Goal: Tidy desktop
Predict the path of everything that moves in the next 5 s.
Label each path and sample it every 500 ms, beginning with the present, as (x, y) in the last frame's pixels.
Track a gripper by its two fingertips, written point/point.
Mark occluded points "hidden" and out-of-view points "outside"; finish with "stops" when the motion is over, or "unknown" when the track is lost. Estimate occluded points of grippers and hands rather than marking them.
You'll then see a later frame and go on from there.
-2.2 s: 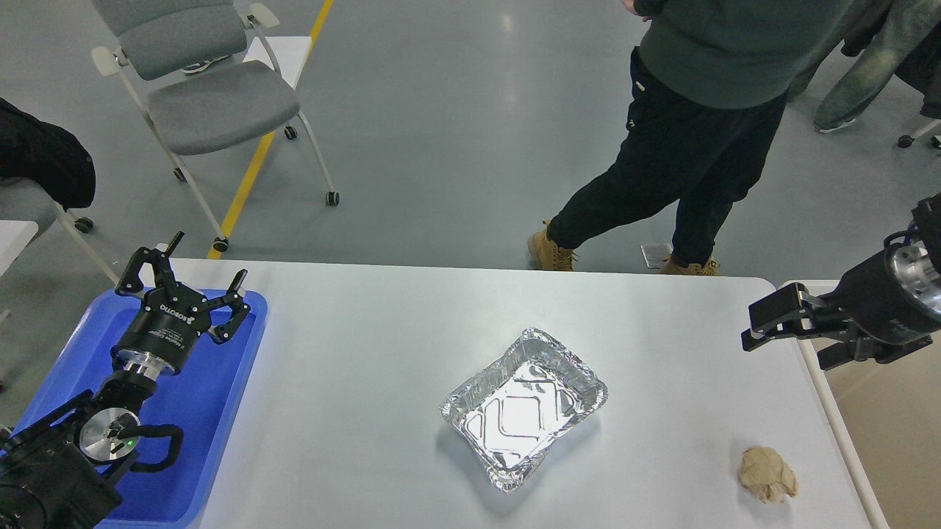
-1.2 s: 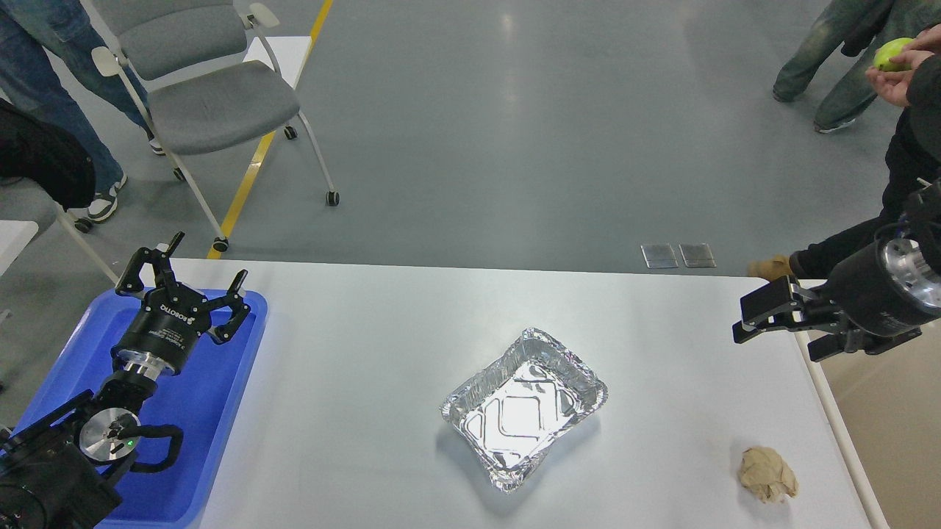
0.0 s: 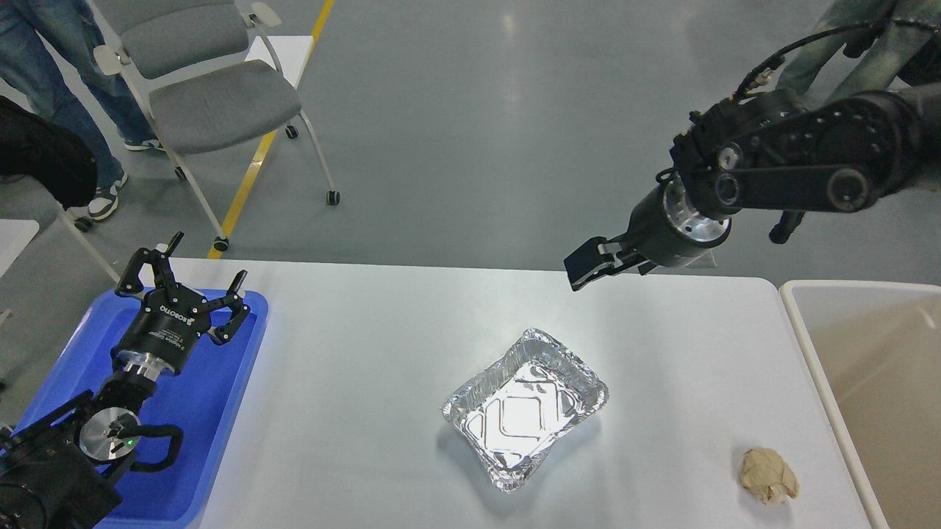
aluminum foil tray: (523, 408) (523, 408) (523, 408) (523, 408) (523, 408) (523, 408) (523, 408) (525, 418) (532, 414) (555, 352) (588, 284)
robot's right gripper: (557, 272)/(617, 259) (504, 282)/(566, 280) (537, 304)/(597, 330) (578, 366)/(634, 399) (560, 384)/(612, 420) (558, 390)/(606, 423) (556, 391)/(600, 423) (572, 406)/(586, 416) (575, 411)/(575, 411) (608, 322)/(608, 322) (630, 250)/(630, 250)

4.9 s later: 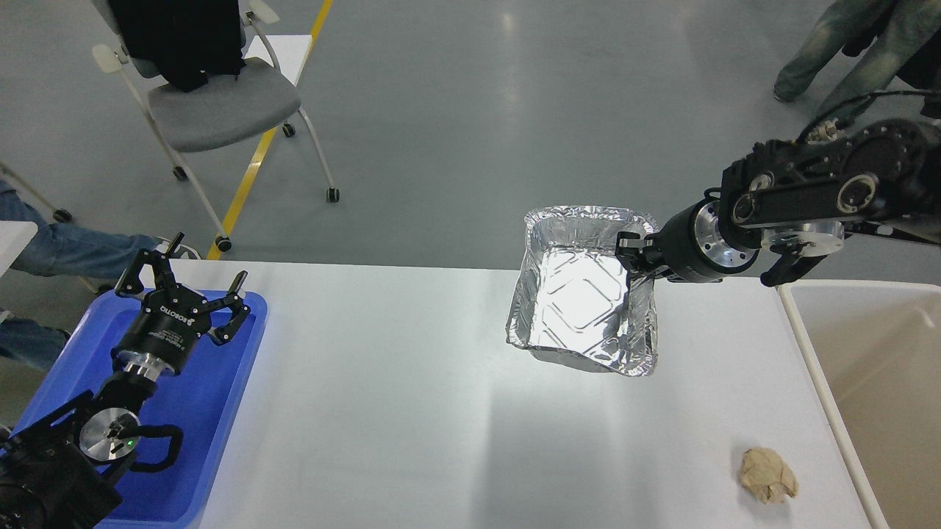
aluminum foil tray: (584, 289) (601, 266) (649, 250) (777, 267) (931, 323) (931, 388) (929, 397) hidden hidden hidden hidden
robot's right gripper: (627, 259)/(627, 259) (637, 222)/(637, 222) (681, 212)/(681, 212) (865, 208)/(865, 208) outside outside outside outside outside outside (776, 84)/(841, 111)

